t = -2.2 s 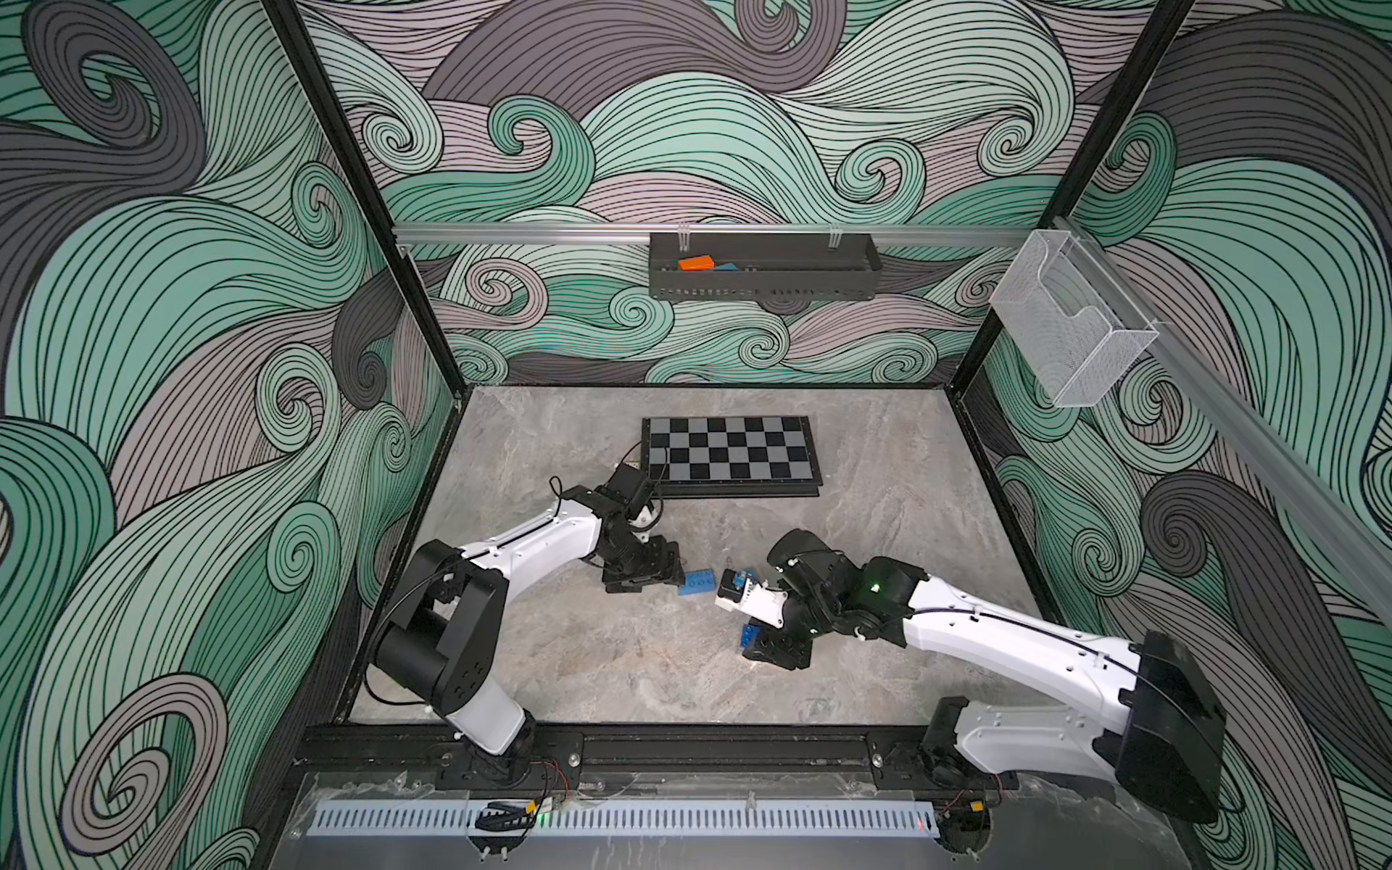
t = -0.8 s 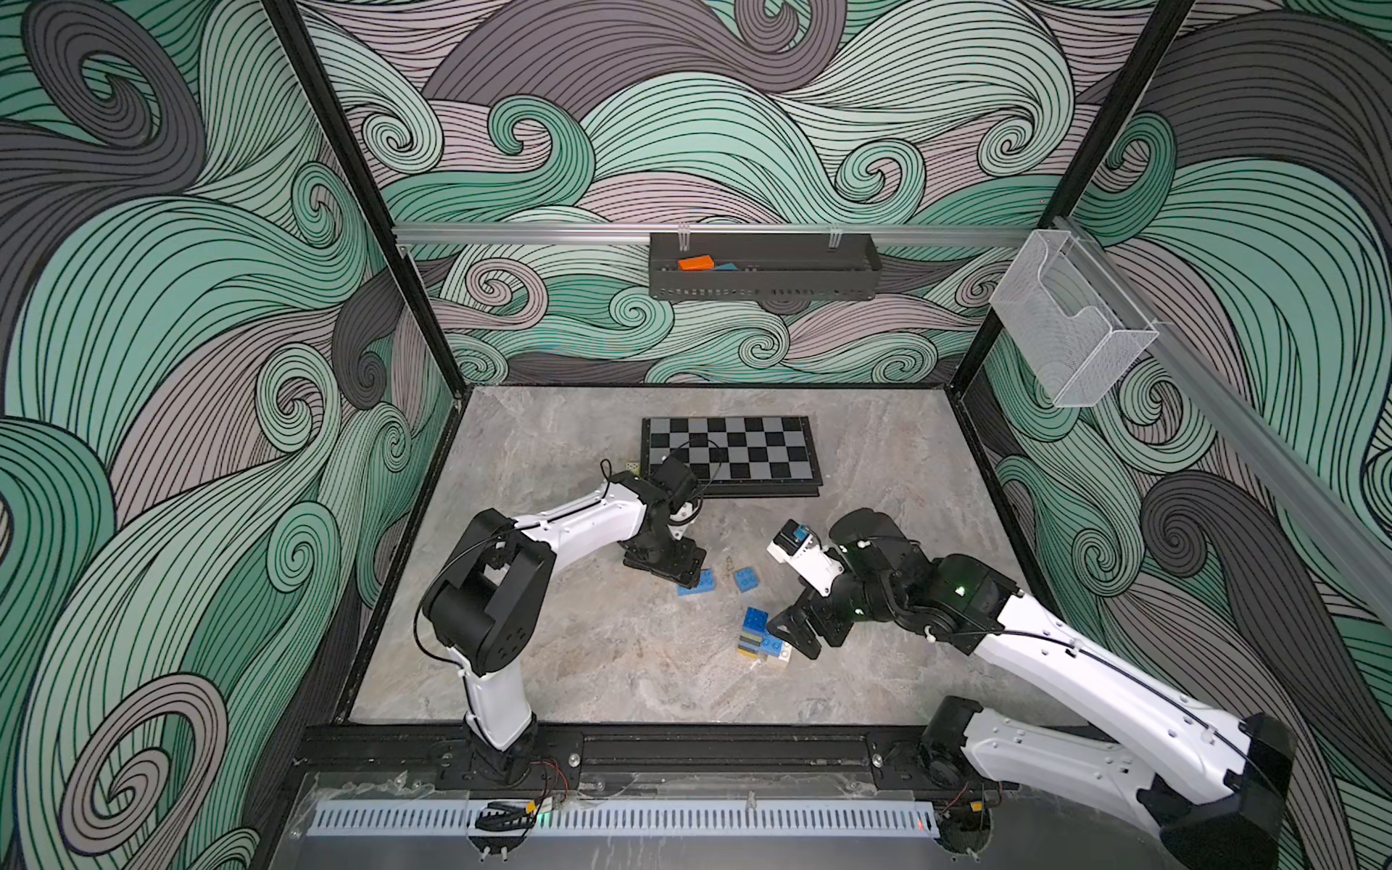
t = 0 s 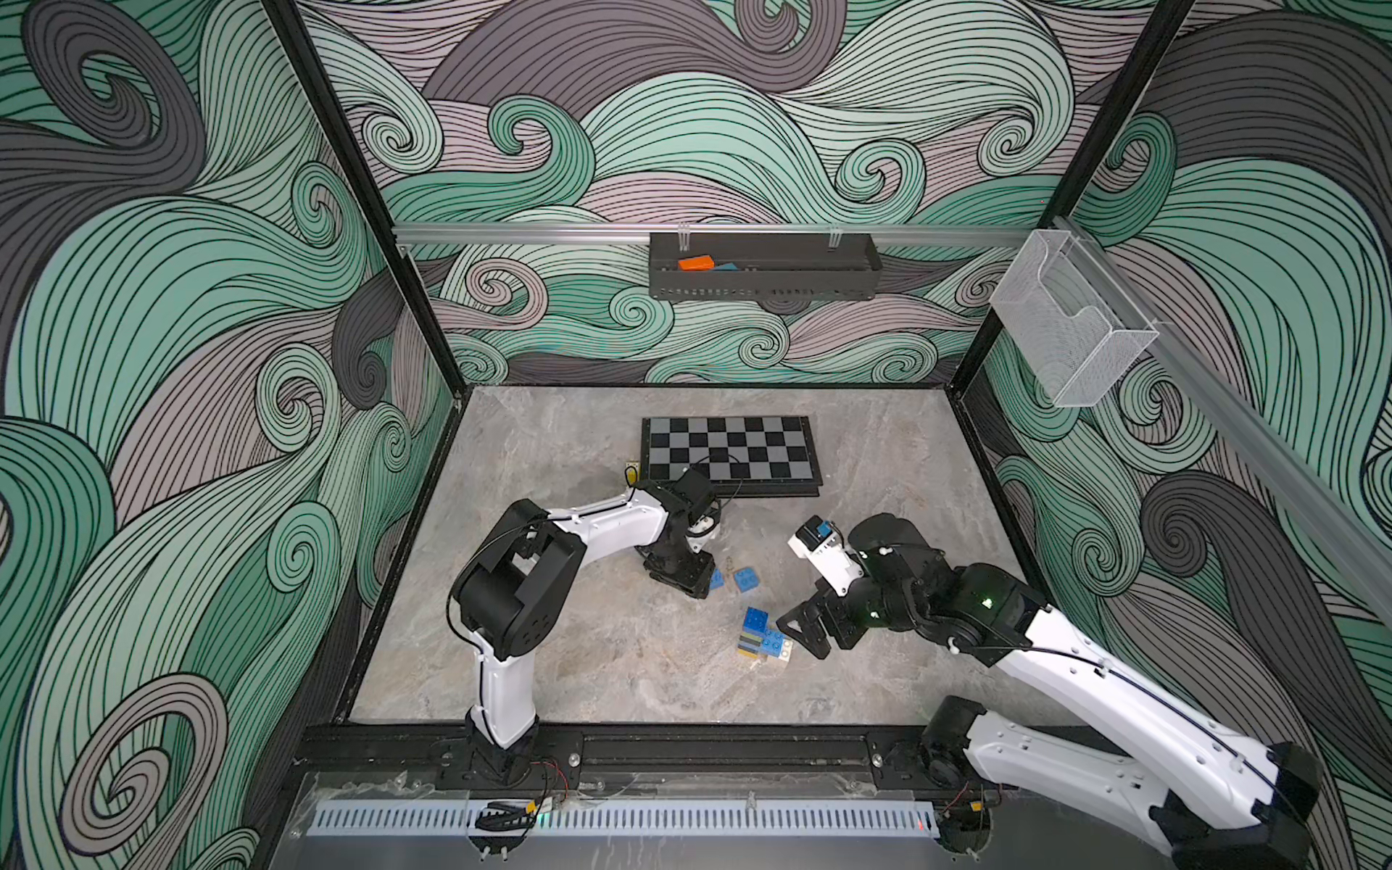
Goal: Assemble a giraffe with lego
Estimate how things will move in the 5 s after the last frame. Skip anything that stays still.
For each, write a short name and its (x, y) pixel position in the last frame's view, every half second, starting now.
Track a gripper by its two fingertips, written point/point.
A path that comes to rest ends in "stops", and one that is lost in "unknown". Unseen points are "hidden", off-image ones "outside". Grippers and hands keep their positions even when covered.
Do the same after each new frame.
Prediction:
robot's left gripper: (681, 586)/(705, 597) (677, 588)/(710, 604) (685, 574)/(714, 592) (691, 577)/(705, 587) (691, 542)/(704, 556) (689, 556)/(699, 573) (716, 576)/(723, 595) (709, 585)/(716, 604) stops
robot's right gripper: (779, 625)/(818, 587) (781, 628)/(822, 596) (791, 635)/(834, 606) (796, 635)/(839, 606) (800, 631)/(846, 606) (798, 658)/(850, 647) (790, 657)/(841, 643) (772, 631)/(821, 615) (778, 620)/(827, 603) (766, 658)/(815, 637) (765, 666)/(814, 643)

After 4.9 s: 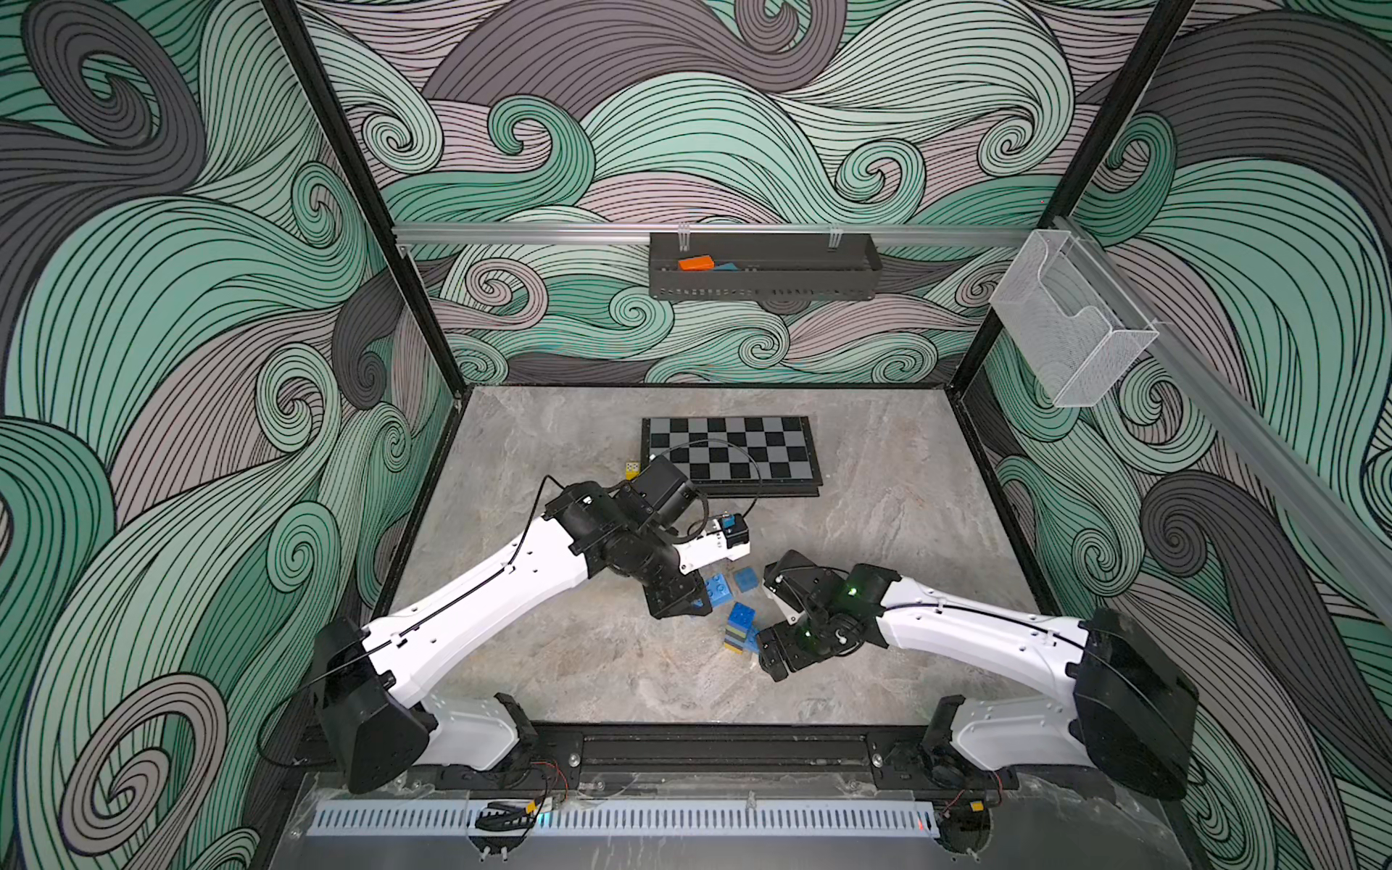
long light blue lego brick: (716, 589) (719, 593) (728, 595) (742, 605) (747, 614) stops
robot's left gripper: (700, 591)/(707, 610) (704, 593)/(711, 612) (705, 597)/(712, 616) (740, 601)/(752, 618) (730, 607)/(743, 623) (726, 613)/(739, 630) stops
robot's right gripper: (763, 665)/(811, 644) (770, 652)/(819, 632) (772, 635)/(821, 617) (785, 612)/(832, 599) (779, 614)/(817, 604) (770, 602)/(806, 596) (766, 603)/(803, 599) (753, 605)/(787, 601) (745, 611)/(780, 606) stops

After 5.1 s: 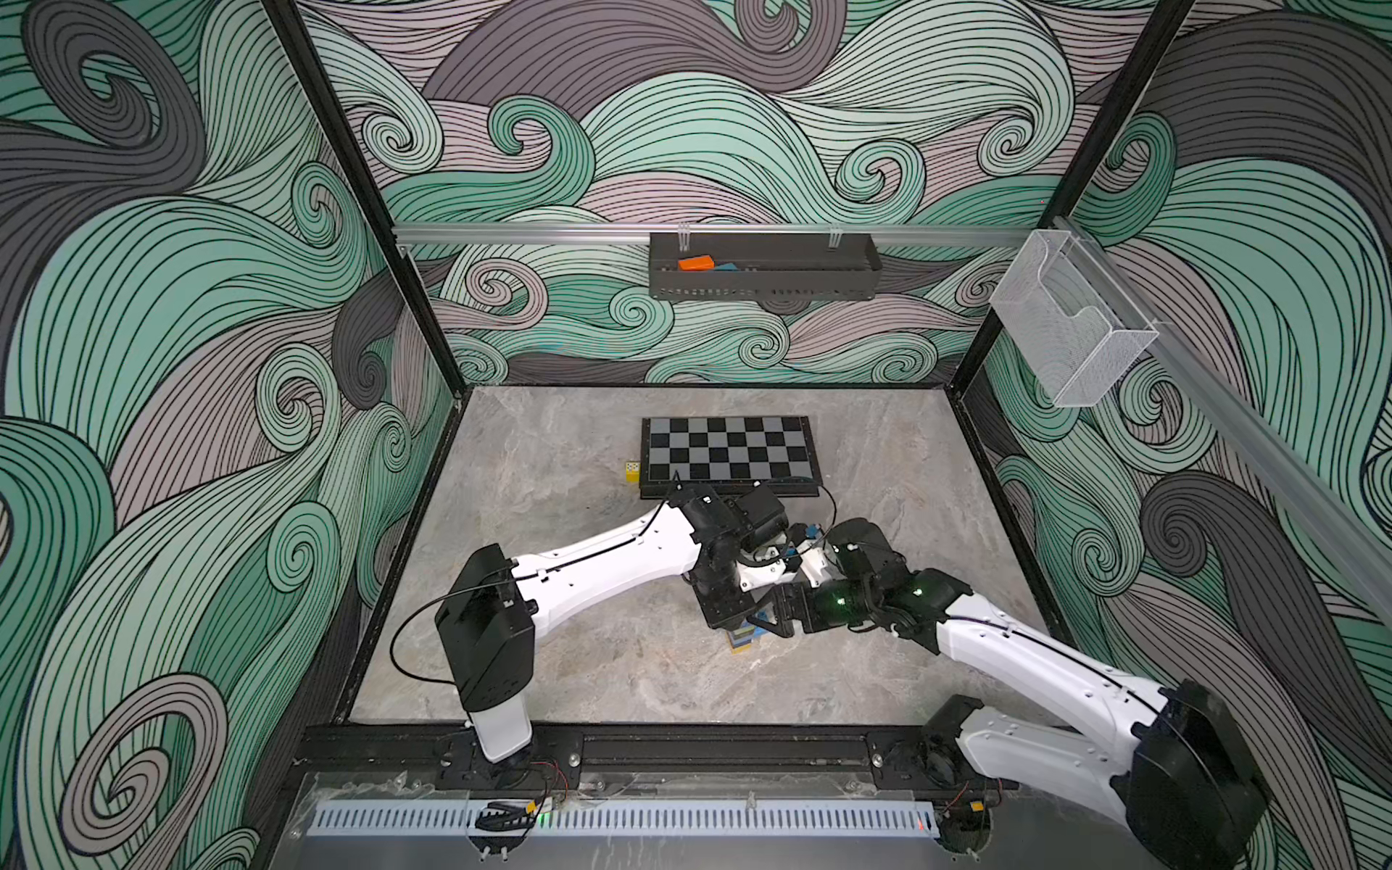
robot's left gripper: (723, 609)/(732, 628) (722, 610)/(730, 629) (723, 613)/(730, 633) (720, 596)/(739, 644) (688, 592)/(717, 640) (685, 582)/(719, 623) (682, 578)/(717, 618) (676, 570)/(713, 608) (653, 572)/(696, 609) stops
robot's right gripper: (749, 618)/(785, 613) (766, 626)/(805, 624) (769, 611)/(809, 612) (773, 610)/(811, 607) (756, 600)/(793, 595) (741, 617)/(778, 607) (739, 614)/(778, 601) (750, 592)/(795, 581) (754, 574)/(798, 566) (731, 590)/(770, 571) (740, 583)/(756, 574)

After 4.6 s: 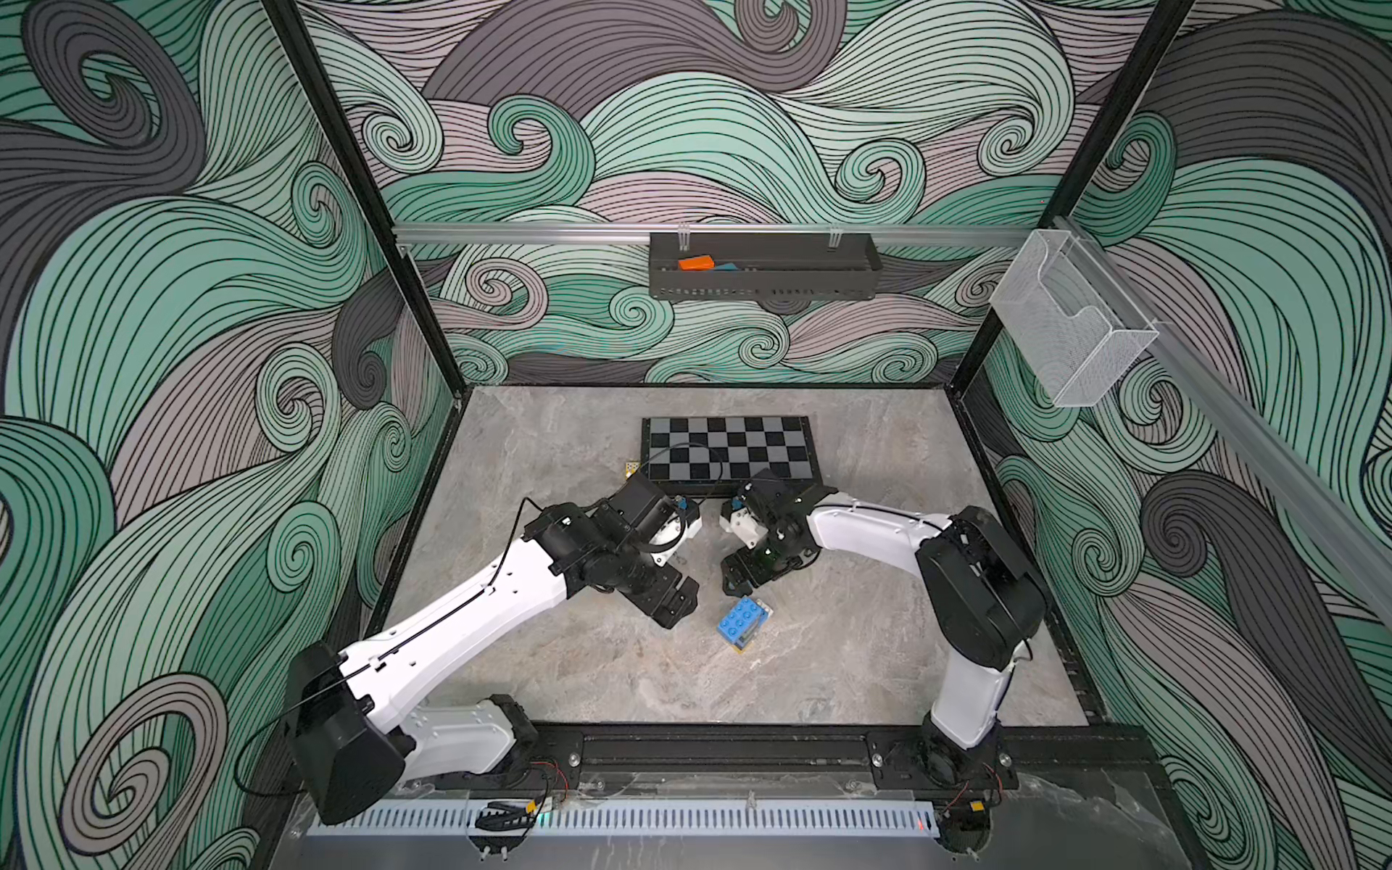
robot's left gripper: (649, 573)/(693, 607) (647, 572)/(692, 605) (647, 573)/(699, 593) (654, 577)/(701, 576) (657, 583)/(696, 573) (675, 578)/(708, 566) (676, 579)/(708, 568) (675, 581)/(708, 571) (676, 584)/(708, 574) (682, 597)/(710, 582) (700, 604)/(729, 588)
robot's right gripper: (727, 591)/(764, 571) (741, 583)/(756, 574) (775, 555)/(791, 548) (766, 569)/(780, 554) (741, 597)/(753, 580) (745, 605)/(758, 588) (742, 611)/(755, 595) stops

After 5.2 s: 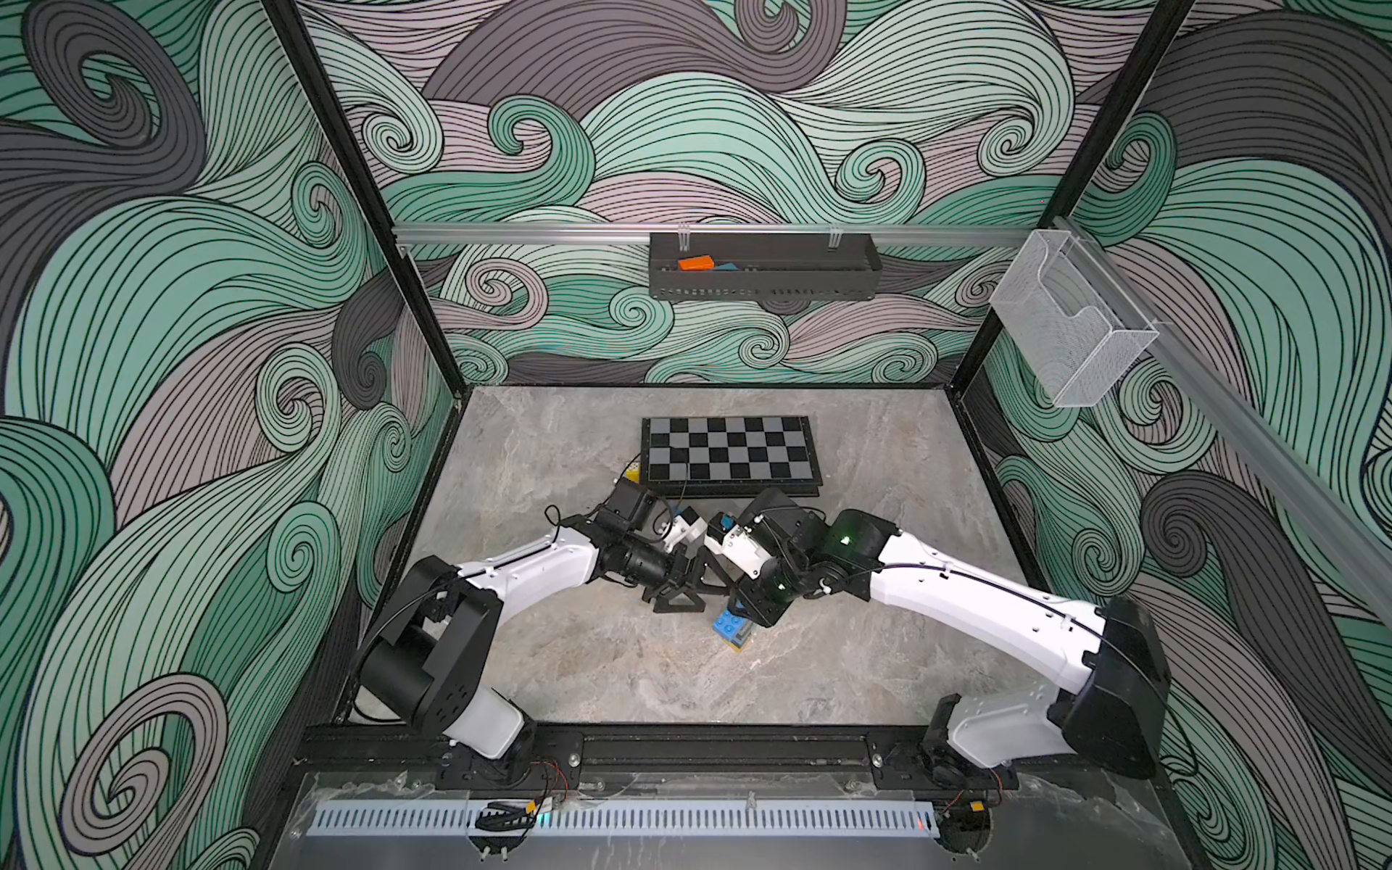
robot's right gripper: (733, 611)/(746, 596) (737, 615)/(751, 599) (741, 617)/(754, 601) (741, 627)/(760, 605) (750, 621)/(771, 601) (762, 612)/(784, 594) (760, 605)/(782, 591) (754, 604)/(775, 589) (753, 603)/(774, 588) (751, 606)/(771, 590) (757, 605)/(781, 584)

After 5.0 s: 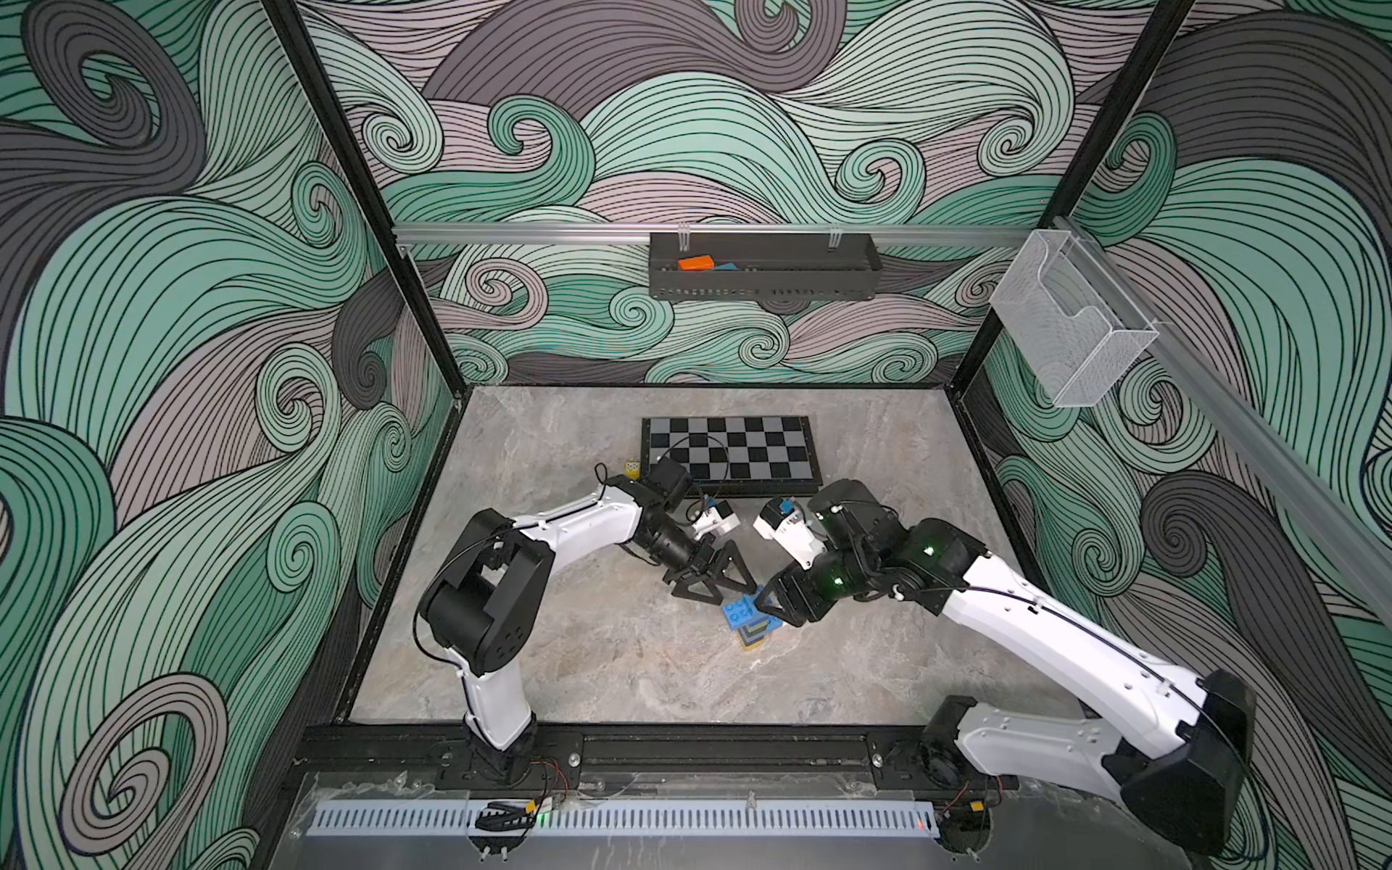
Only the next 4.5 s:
long light blue lego brick: (742, 611) (711, 594) (696, 587) (693, 589) (694, 587) (699, 580) (699, 576) (698, 576) (703, 572) (709, 565)
small blue square lego brick: (750, 607) (718, 587) (702, 579) hidden hidden hidden hidden hidden hidden (718, 557)
multicolored lego stack: (755, 626) (742, 612) (737, 608) (739, 609) (737, 609) (735, 608) (736, 607) (737, 607) (732, 609) (724, 611)
robot's left gripper: (720, 600)/(752, 590) (703, 576)/(740, 572) (691, 579)/(730, 576) (669, 615)/(711, 602) (684, 607)/(723, 587) (688, 591)/(726, 574) stops
robot's right gripper: (757, 605)/(781, 584) (763, 617)/(797, 586) (765, 611)/(805, 585) (743, 581)/(782, 568) (741, 597)/(778, 587) (744, 635)/(780, 623) (737, 624)/(772, 610) (747, 601)/(781, 594) (740, 623)/(771, 613) (732, 638)/(763, 628)

